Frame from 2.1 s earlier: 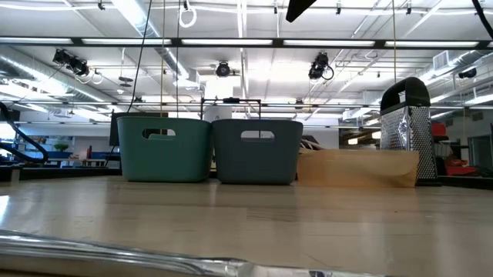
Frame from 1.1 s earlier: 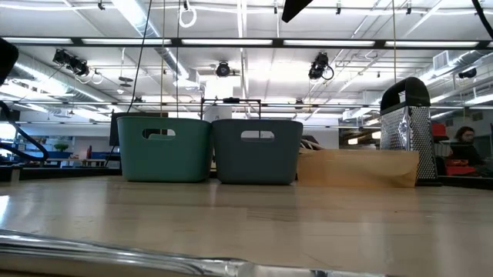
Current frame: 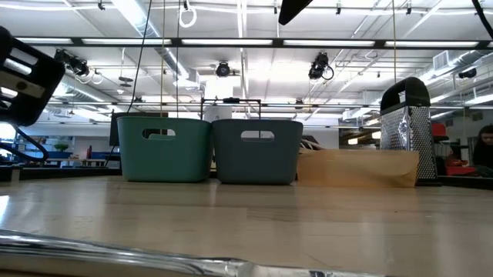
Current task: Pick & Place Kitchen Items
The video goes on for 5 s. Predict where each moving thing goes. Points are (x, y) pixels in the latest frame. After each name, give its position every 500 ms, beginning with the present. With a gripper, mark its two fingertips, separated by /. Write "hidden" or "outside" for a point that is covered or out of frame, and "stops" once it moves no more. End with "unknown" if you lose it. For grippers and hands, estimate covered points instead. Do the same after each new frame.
robot's left gripper: outside (30, 117)/outside (59, 165)/outside (86, 202)/outside (98, 224)/outside (116, 236)/(21, 271) (122, 248)/outside (120, 254)/outside (125, 251)/outside (125, 250)/outside (115, 261)/outside
robot's right gripper: (283, 23)/(285, 22) (281, 20)/(283, 19) (282, 11)/(284, 11) (281, 11)/(283, 11) (278, 10)/(281, 9) (278, 10)/(280, 9) (278, 10)/(280, 10) (290, 23)/(291, 26) (345, 7)/(341, 19) outside outside

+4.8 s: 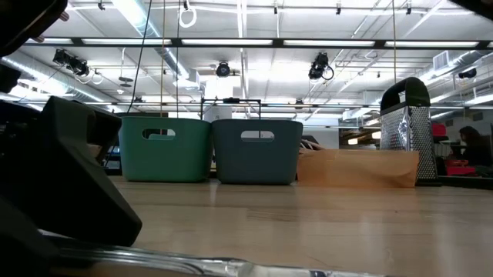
silver table knife: (185, 263) (197, 260) (209, 256) (212, 255) (214, 255) (217, 254) (220, 255) (223, 255) (221, 236) (219, 213) (218, 212)
robot's left gripper: (120, 256)/outside (101, 275)/outside outside outside outside (117, 271)/outside (122, 264)/(98, 275) (132, 244)/(107, 254) (139, 231)/(116, 239) (150, 188)/(127, 190) (147, 180)/(121, 181)
robot's right gripper: outside outside outside outside/(491, 211) outside/(433, 226) outside/(426, 271) outside outside outside outside outside

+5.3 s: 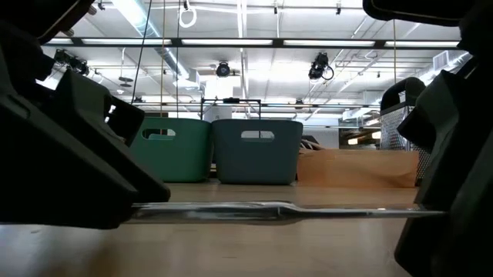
silver table knife: (217, 212) (213, 216) (217, 210) (221, 107) (247, 59) (255, 65) (257, 79) (255, 87) (256, 103) (253, 121) (252, 136)
robot's left gripper: (145, 177)/(119, 176) (162, 127)/(93, 103) outside outside outside outside outside outside outside outside outside
robot's right gripper: outside outside (395, 256)/(381, 249) (307, 117)/(305, 121) (303, 58)/(304, 62) (292, 63)/(295, 65) (280, 80)/(284, 81) (272, 87)/(277, 89) (269, 105)/(274, 108) (265, 115)/(270, 119) (263, 139)/(268, 142)

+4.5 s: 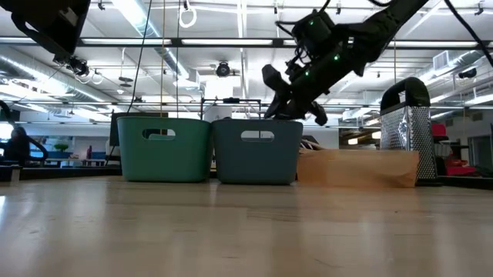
silver table knife: (253, 121) (252, 136) hidden hidden hidden hidden hidden hidden hidden hidden hidden
robot's left gripper: outside outside outside outside outside outside outside (168, 40)/(167, 30) (170, 56)/(171, 49) (154, 85)/(155, 79) (145, 71)/(143, 65)
robot's right gripper: (265, 115)/(270, 119) (263, 139)/(268, 142) (261, 139)/(271, 145) (248, 123)/(261, 133) (246, 62)/(253, 78) (255, 3)/(254, 25) outside/(266, 11) outside/(284, 5) outside/(336, 6) (377, 8)/(362, 31) (387, 26)/(373, 46)

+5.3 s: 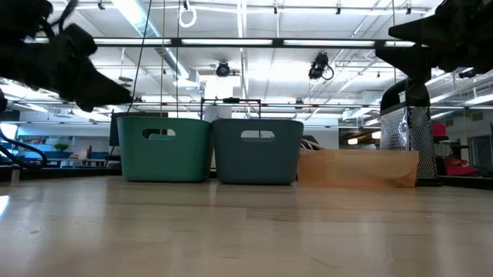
robot's left gripper: (135, 100)/(133, 96) (114, 51)/(109, 44) (124, 65)/(118, 58) stops
robot's right gripper: (389, 30)/(375, 50) (414, 20)/(394, 43) (415, 27)/(398, 52) stops

